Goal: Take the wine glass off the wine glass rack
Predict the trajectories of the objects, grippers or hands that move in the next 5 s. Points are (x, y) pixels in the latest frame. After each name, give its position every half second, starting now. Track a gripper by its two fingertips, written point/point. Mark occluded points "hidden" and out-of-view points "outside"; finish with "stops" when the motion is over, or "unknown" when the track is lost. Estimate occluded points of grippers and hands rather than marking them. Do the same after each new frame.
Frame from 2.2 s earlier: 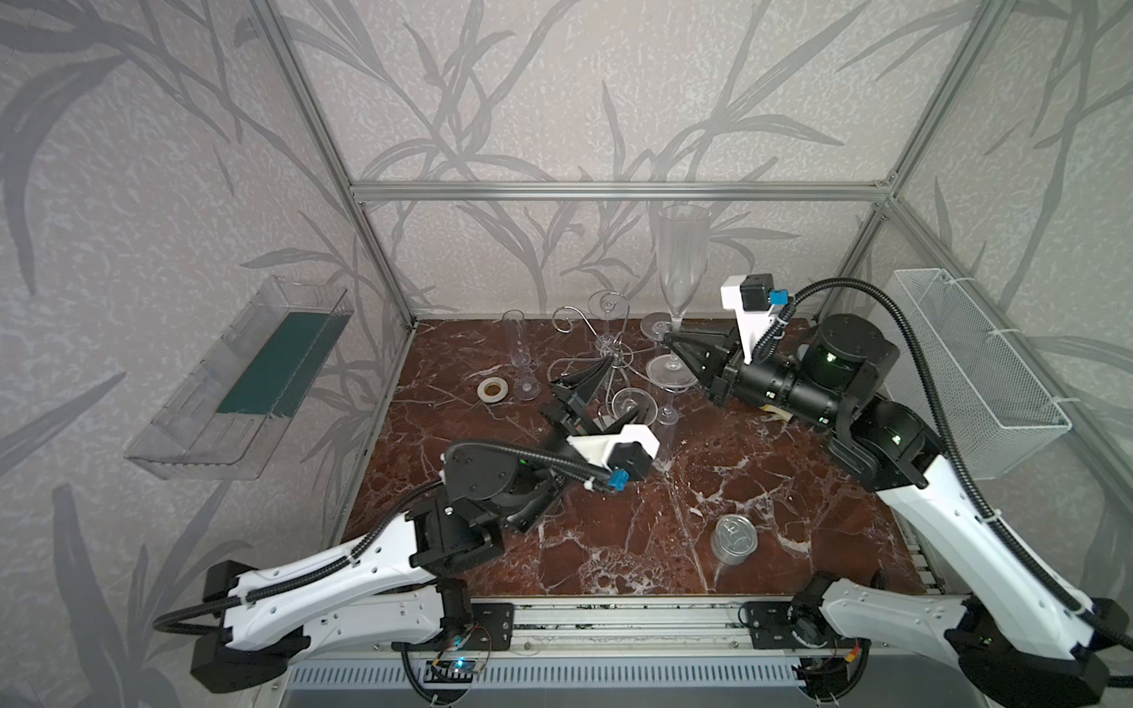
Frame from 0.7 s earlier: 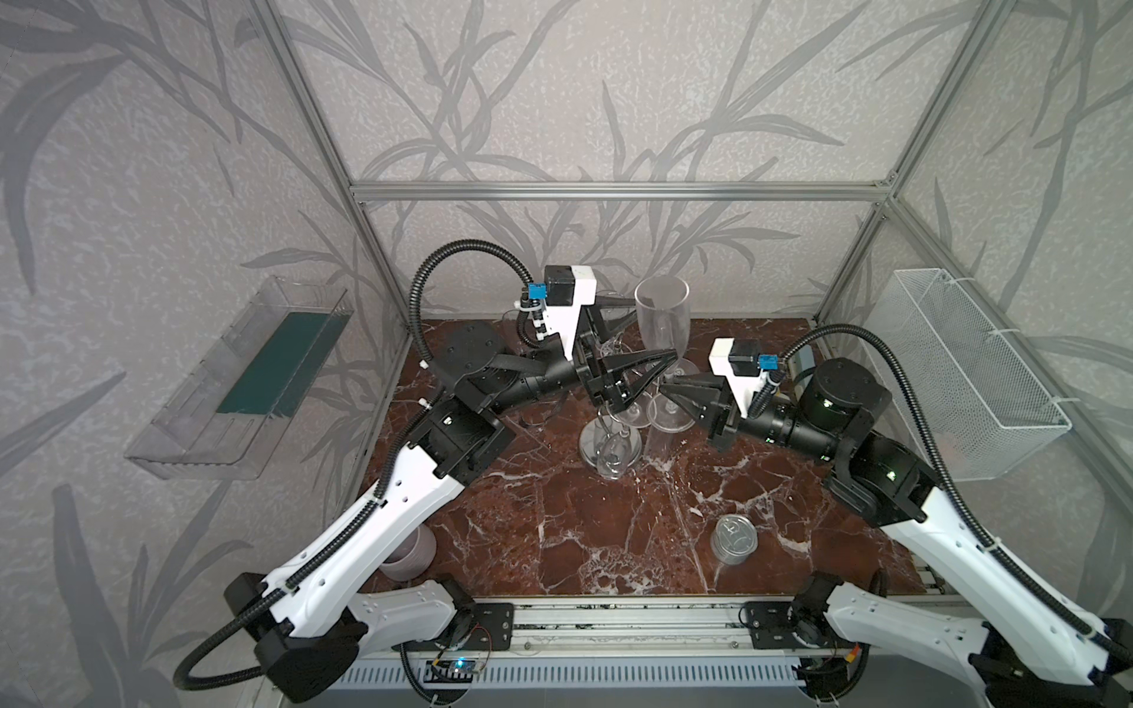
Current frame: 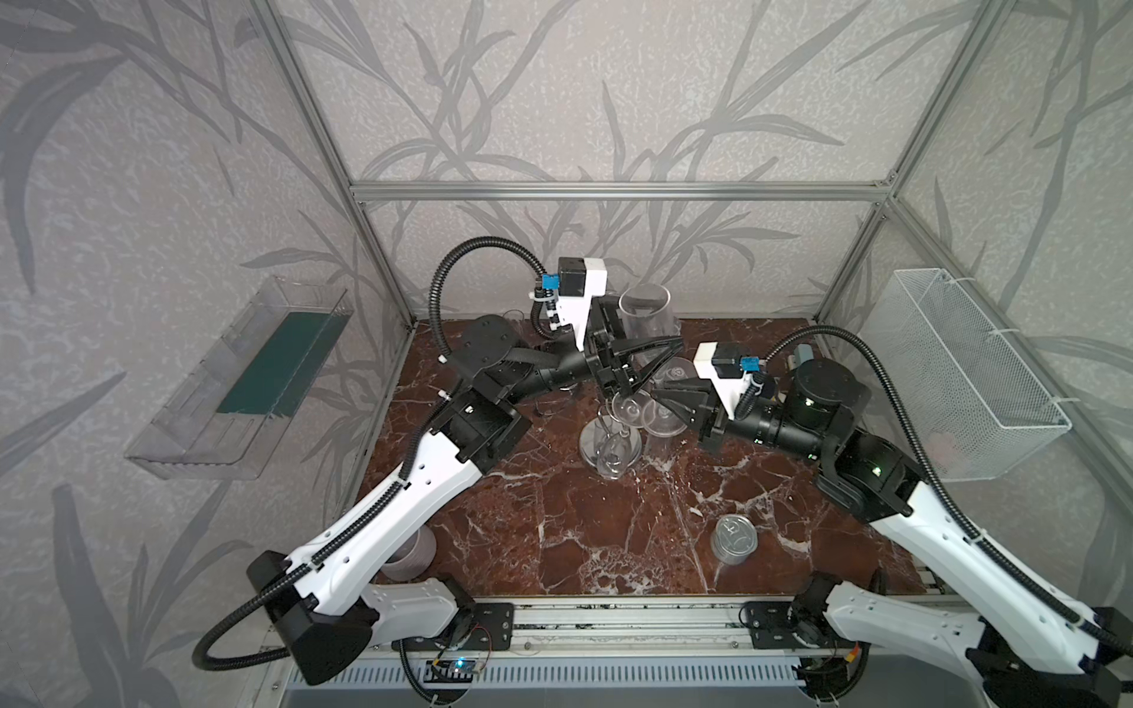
clear champagne flute: (653, 354) (635, 359) (598, 373) (523, 410) (493, 433) (502, 421) (505, 409) (508, 403) (512, 398) stops
robot's left gripper: (666, 306)/(680, 341) (666, 310)/(677, 336) (614, 321)/(629, 355) (522, 364)/(549, 389) (504, 400)/(533, 411) (494, 389)/(522, 391) (496, 365)/(522, 365) stops
robot's right gripper: (651, 392)/(652, 389) (645, 402)/(653, 381) (679, 394)/(706, 349) (690, 392)/(721, 352) (707, 395)/(742, 359) (721, 396)/(757, 363) (729, 397)/(767, 367) stops

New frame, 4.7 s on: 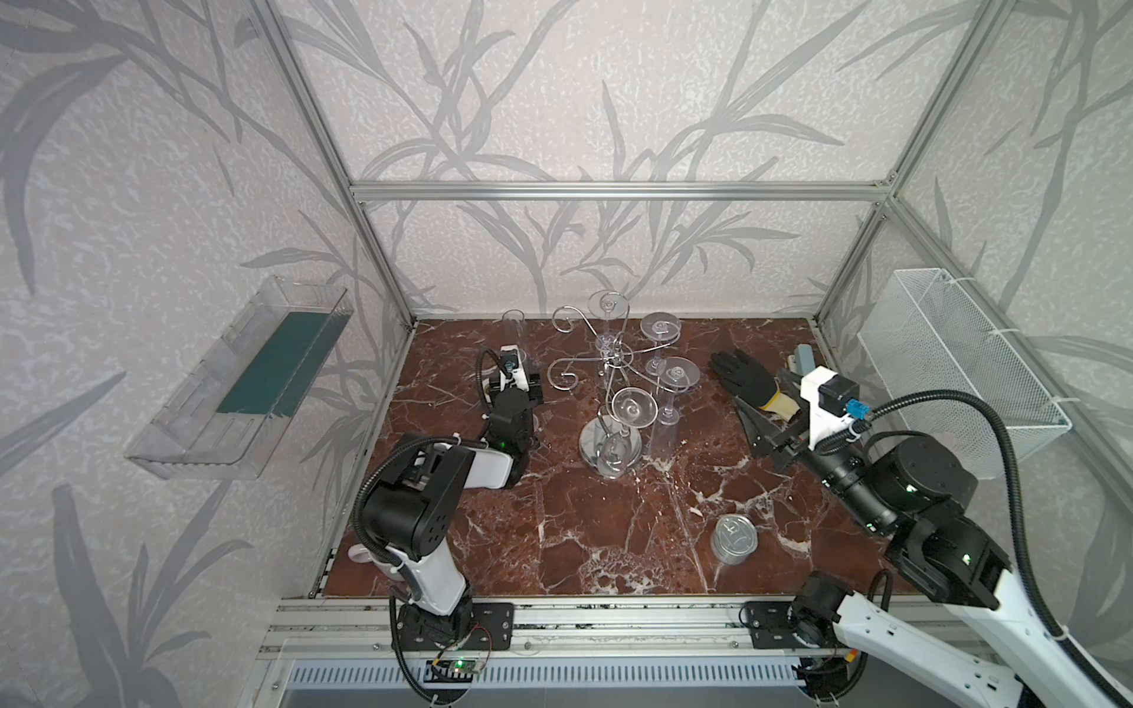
robot's left gripper: (504, 360)/(527, 358) (498, 364)/(529, 361) (489, 364)/(528, 360) (471, 361)/(519, 355) (449, 361)/(501, 352) (445, 367)/(499, 361) (448, 372)/(501, 366) (450, 378)/(502, 372) stops
robot's right gripper: (731, 397)/(770, 370) (734, 399)/(774, 372) (738, 399)/(778, 373) (737, 399)/(777, 373) (732, 400)/(771, 377) (720, 395)/(757, 375) (680, 389)/(710, 377) (669, 389)/(687, 390) (652, 404)/(663, 412) (642, 405)/(650, 414) (636, 404)/(642, 412)

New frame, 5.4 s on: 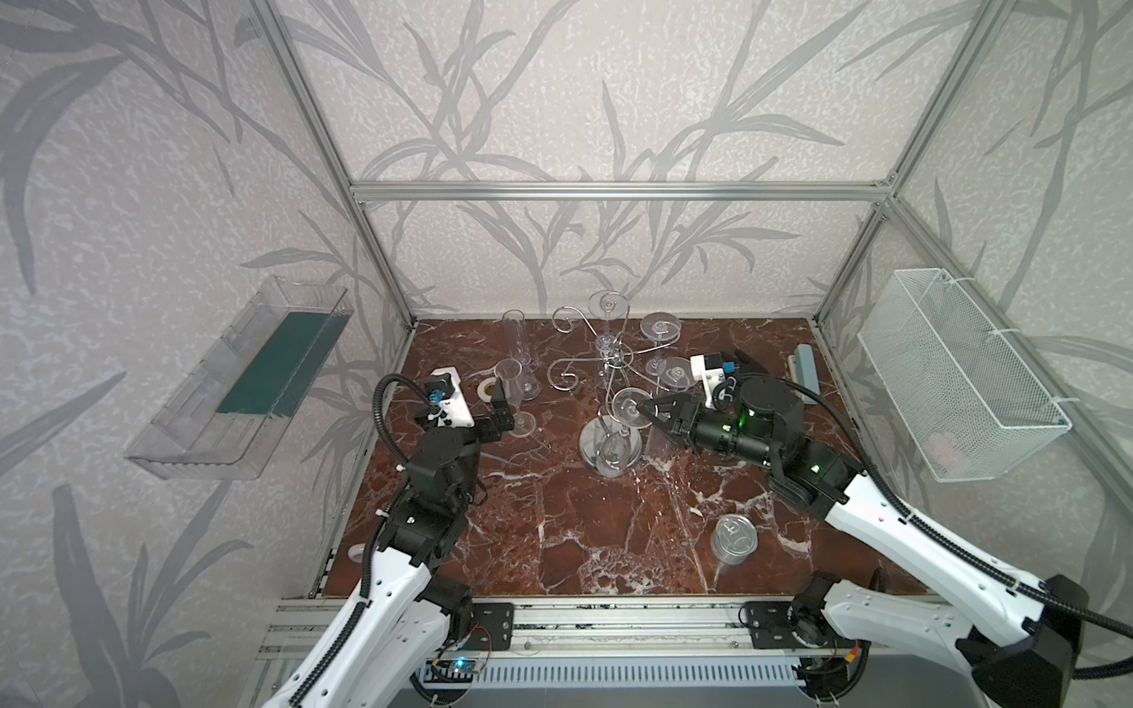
clear champagne flute: (621, 435) (621, 432) (624, 429) (625, 428) (621, 422) (619, 415) (616, 407) (616, 402) (626, 408) (649, 414) (701, 397)
robot's right gripper: (636, 406)/(639, 410) (635, 407)/(636, 409) (634, 407)/(634, 407) (634, 406)/(634, 407) (633, 399)/(634, 400) (627, 389)/(627, 390) (623, 381)/(623, 383) (632, 369)/(632, 371) (647, 374)/(647, 376) (665, 395)/(665, 396) (694, 423)/(694, 424)

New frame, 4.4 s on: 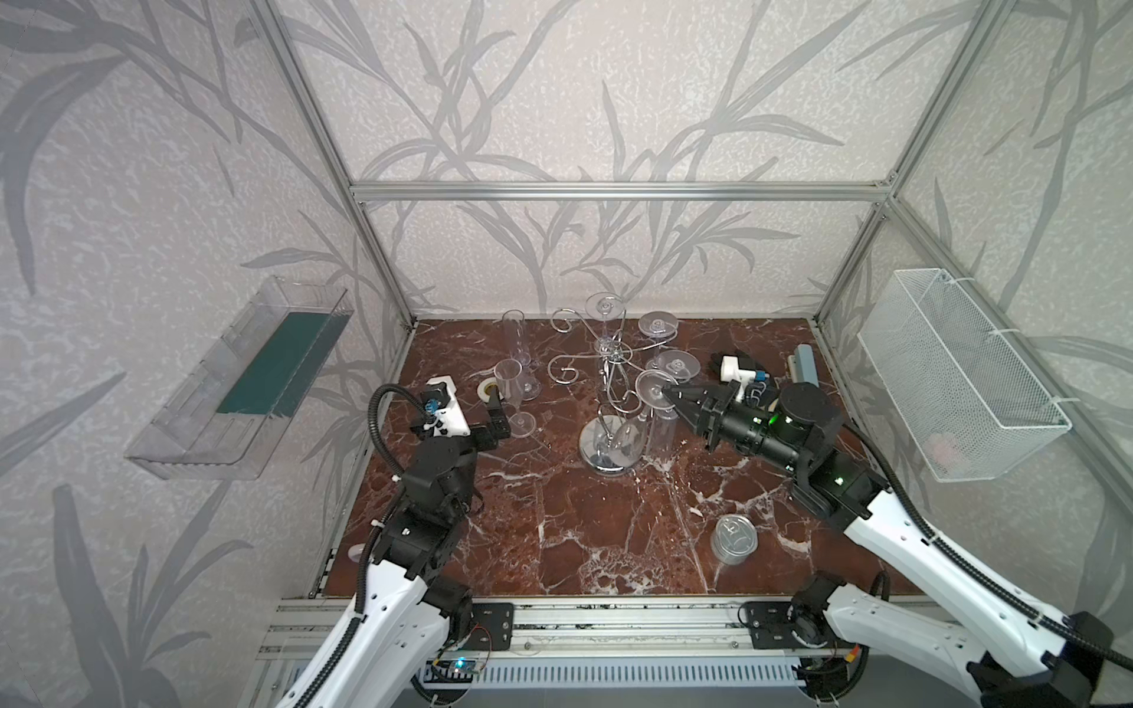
clear champagne flute: (639, 418) (691, 401) (743, 384) (749, 356) (688, 319) (631, 326) (614, 326) (608, 324) (597, 320) (566, 331) (561, 332)
robot's left gripper: (443, 394)/(495, 387) (443, 396)/(495, 389) (437, 396)/(490, 389) (447, 354)/(503, 357) (540, 333)/(574, 359) (581, 346)/(599, 379) (620, 373)/(628, 393) (624, 378)/(625, 379) (620, 374)/(620, 376) (589, 372)/(591, 375) (568, 366)/(570, 368)
robot's right gripper: (662, 388)/(662, 389) (687, 421)/(687, 423) (735, 405)/(736, 405) (744, 360)/(745, 359) (669, 388)/(670, 386) (622, 407)/(623, 406) (603, 410)/(604, 408) (604, 408)/(604, 407) (599, 426)/(608, 403) (672, 395)/(714, 349) (691, 357)/(738, 299)

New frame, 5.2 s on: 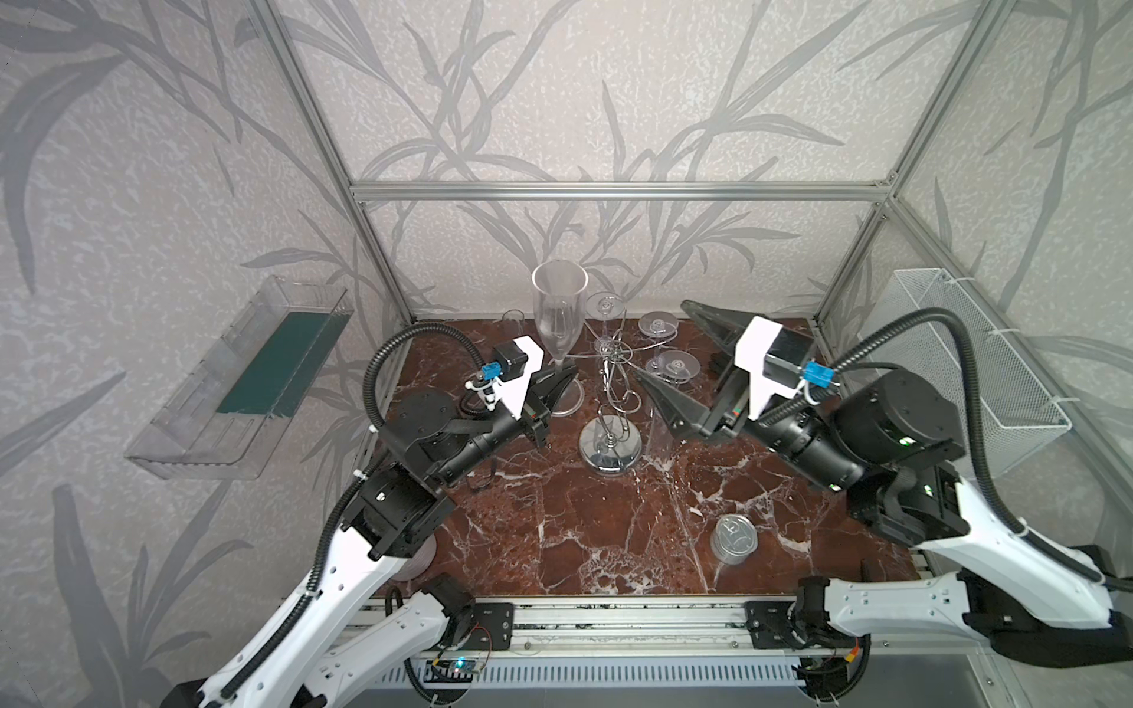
clear champagne flute: (559, 333) (595, 346) (619, 354) (624, 356) (625, 353) (670, 317) (737, 322) (737, 335) (721, 346) (704, 357) (694, 361)
robot's left gripper: (576, 366)/(578, 369) (599, 379)/(601, 382) (615, 388)/(617, 391) (617, 388)/(619, 391) (595, 368)/(622, 403) (551, 368)/(585, 402) (536, 371)/(572, 401) (533, 367)/(570, 395) (525, 363)/(564, 387) (531, 353)/(571, 376) (526, 349)/(569, 371)
robot's right gripper: (639, 368)/(682, 305) (600, 348)/(635, 294) (591, 341)/(622, 291) (599, 330)/(618, 299) (599, 330)/(619, 297) (634, 296)/(660, 265) (705, 281)/(741, 252) (728, 333)/(757, 317) (702, 346)/(725, 337) (677, 336)/(697, 327) (668, 336)/(688, 328)

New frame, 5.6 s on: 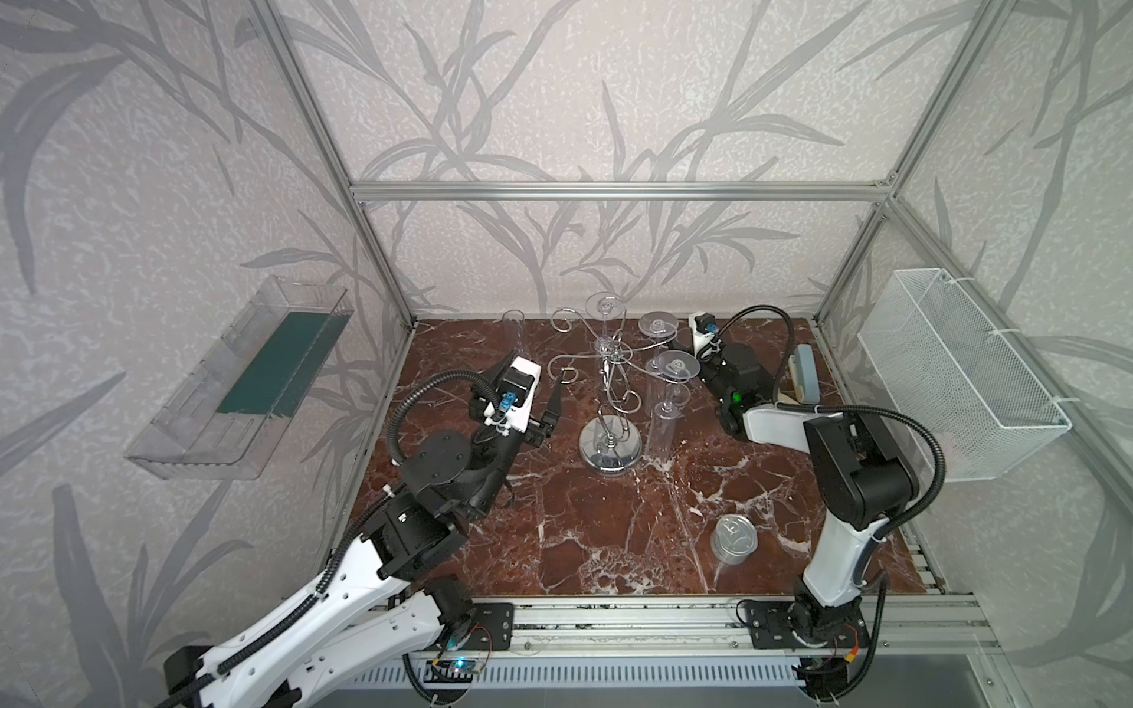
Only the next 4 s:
robot's right gripper: (667, 336)/(687, 328) (665, 337)/(694, 325) (683, 315)/(720, 299) (725, 329)/(768, 317) (722, 356)/(751, 354) (701, 356)/(716, 362) (691, 352)/(697, 362) (687, 349)/(689, 358) (682, 353)/(683, 360)

